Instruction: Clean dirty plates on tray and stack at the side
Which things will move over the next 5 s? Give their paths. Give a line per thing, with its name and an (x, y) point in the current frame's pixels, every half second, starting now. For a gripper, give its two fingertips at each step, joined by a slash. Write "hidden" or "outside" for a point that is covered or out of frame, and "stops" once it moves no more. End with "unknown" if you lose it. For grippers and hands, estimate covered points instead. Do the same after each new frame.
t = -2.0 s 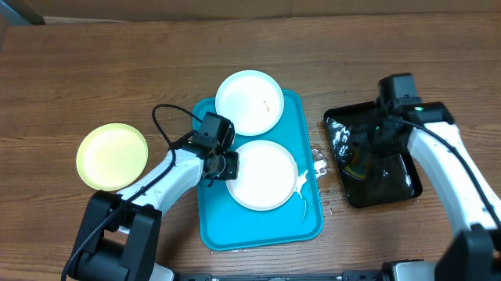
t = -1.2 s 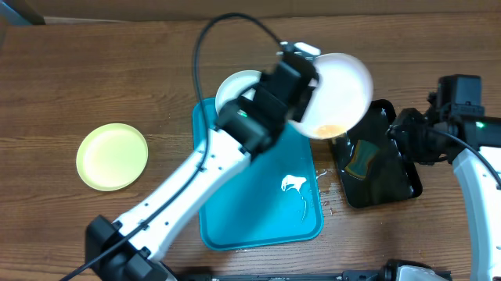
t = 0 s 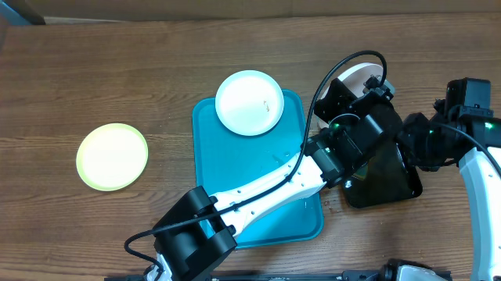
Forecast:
pinkish-white plate: (352, 95) (362, 96) (358, 98) (295, 98) (197, 96) (99, 158) (114, 156) stops
white plate: (249, 103) (249, 103) (249, 103) (249, 103) (249, 103) (249, 103) (249, 103) (249, 105) (250, 109) (256, 136) (261, 161)
robot's left gripper: (336, 81)/(336, 81) (345, 78)/(345, 78) (345, 80)/(345, 80) (323, 92)/(324, 92) (154, 102)/(154, 102) (75, 183)/(75, 183) (84, 171)/(98, 152) (194, 107)/(217, 109) (219, 123)/(222, 122) (221, 157)/(221, 157) (219, 167)/(237, 164)
robot's right gripper: (390, 137)/(407, 152) (390, 138)/(407, 153) (390, 139)/(407, 154) (390, 140)/(407, 155) (390, 141)/(406, 156) (390, 141)/(406, 156) (390, 141)/(407, 156) (389, 142)/(407, 156) (389, 143)/(407, 156) (384, 143)/(403, 155) (363, 146)/(379, 154)

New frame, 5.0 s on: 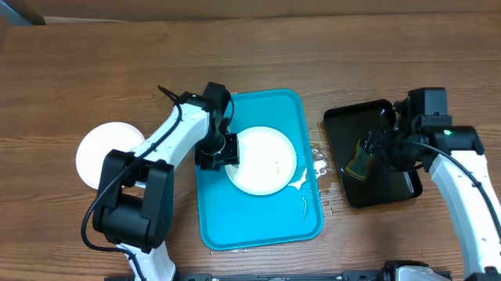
white plate: (261, 161) (261, 161) (261, 161) (261, 161) (261, 161) (261, 161) (261, 161) (263, 165) (264, 160) (268, 159) (272, 159)
green and yellow sponge: (362, 159) (360, 160) (361, 163) (364, 168) (367, 167) (366, 168) (366, 169) (360, 158) (282, 150) (285, 157) (294, 166)
robot's left gripper: (220, 168)/(237, 166) (228, 155)/(243, 155) (223, 144)/(248, 147) (218, 149)/(244, 153) (218, 148)/(245, 152) (220, 146)/(245, 150) (226, 151)/(239, 153) (232, 157)/(232, 157) (232, 157)/(232, 157) (232, 157)/(232, 157) (237, 159)/(237, 159)
robot's right gripper: (363, 145)/(380, 153) (357, 174)/(358, 175) (367, 158)/(381, 164) (376, 165)/(377, 165) (366, 150)/(385, 156) (369, 167)/(371, 168) (370, 170)/(370, 170) (366, 153)/(366, 153) (284, 148)/(284, 148) (274, 167)/(274, 167) (306, 168)/(306, 168)

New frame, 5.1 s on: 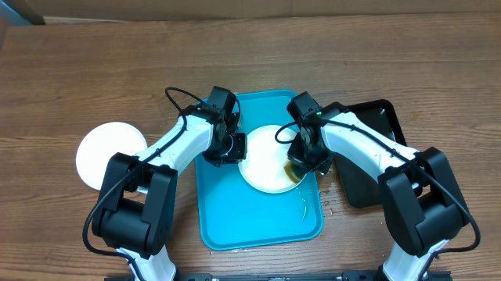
white plate: (273, 159) (270, 159) (267, 159) (269, 151) (319, 122) (368, 106) (364, 96) (362, 98) (357, 106) (336, 124) (329, 131)
green and yellow sponge: (296, 168) (320, 167) (343, 167) (362, 166) stops
robot's left gripper: (238, 159)/(238, 159) (231, 158)/(231, 158) (231, 158)/(231, 158) (230, 150)/(230, 150) (299, 101)/(299, 101) (332, 83)/(332, 83) (344, 88)/(344, 88) (344, 80)/(344, 80) (335, 92)/(335, 92) (308, 104)/(308, 104) (298, 110)/(298, 110)
robot's right gripper: (308, 167)/(309, 167) (340, 142)/(340, 142) (370, 154)/(372, 155) (380, 129)/(402, 145) (416, 128)/(435, 149) (414, 130)/(433, 151) (413, 132)/(432, 153) (413, 133)/(432, 153) (412, 135)/(432, 155) (393, 144)/(401, 151) (366, 167)/(376, 175)

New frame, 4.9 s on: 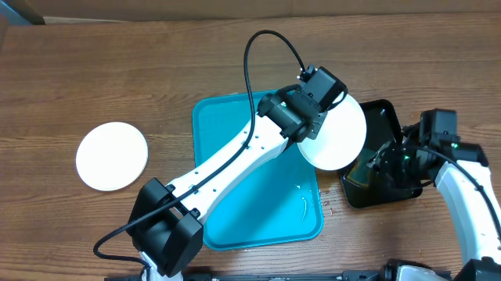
white plate: (332, 131) (319, 132) (323, 131) (322, 138) (323, 139) (324, 139) (335, 148) (336, 153) (347, 158) (355, 158) (359, 164)
green and yellow sponge: (362, 167) (362, 167) (366, 165) (369, 176) (368, 180) (372, 167) (341, 143) (347, 170) (362, 176) (375, 170) (376, 169)
robot's left gripper: (299, 111)/(299, 111) (287, 116)/(287, 116) (291, 113)/(291, 113) (290, 120)/(291, 120) (291, 120)/(291, 120) (294, 119)/(294, 119) (307, 124)/(307, 124) (303, 122)/(304, 122) (301, 120)/(301, 120) (312, 136)/(326, 140) (319, 157)/(328, 159)
robot's right gripper: (367, 165)/(378, 173) (363, 175)/(369, 180) (372, 170)/(372, 170) (372, 162)/(384, 172) (371, 176)/(374, 178) (377, 161)/(377, 161) (344, 145)/(344, 145) (357, 169)/(357, 169) (368, 161)/(369, 161) (384, 161)/(384, 161) (382, 163)/(382, 163)

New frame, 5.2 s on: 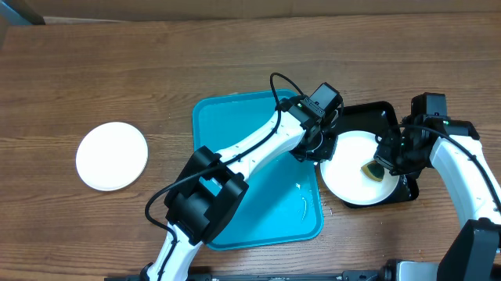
white plate: (360, 168) (345, 156) (332, 142) (340, 115) (354, 94) (354, 96) (323, 96) (245, 95) (175, 100) (138, 131) (109, 155)
robot's left gripper: (324, 158)/(325, 158) (303, 131)/(303, 131) (299, 114)/(300, 115) (310, 90)/(310, 90) (340, 77)/(340, 77) (339, 75)/(340, 75) (339, 76)/(339, 76) (295, 80)/(295, 80) (117, 108)/(117, 108) (54, 170)/(55, 170) (64, 182)/(87, 154)
robot's right gripper: (382, 163)/(382, 163) (380, 160)/(381, 160) (381, 161)/(384, 162) (374, 155)/(394, 168) (370, 162)/(394, 177) stops

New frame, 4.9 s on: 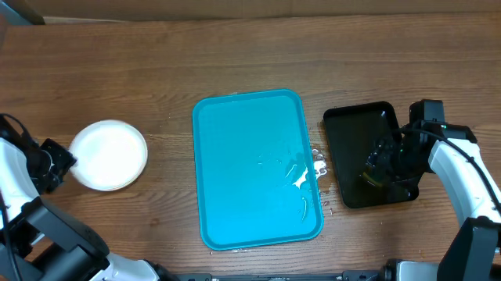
robot's left gripper: (65, 180)/(77, 164) (74, 125)/(115, 105) (101, 144)/(151, 138) (96, 180)/(153, 178) (97, 179)/(153, 176) (97, 179)/(154, 176) (97, 179)/(153, 176) (97, 179)/(153, 176) (97, 179)/(153, 176) (90, 160)/(151, 162) (128, 146)/(180, 155)
robot's right gripper: (370, 164)/(393, 179) (372, 151)/(398, 166) (367, 148)/(394, 158) (352, 163)/(386, 162) (350, 172)/(385, 172) (358, 159)/(404, 134) (345, 174)/(385, 157) (340, 173)/(379, 155) stops

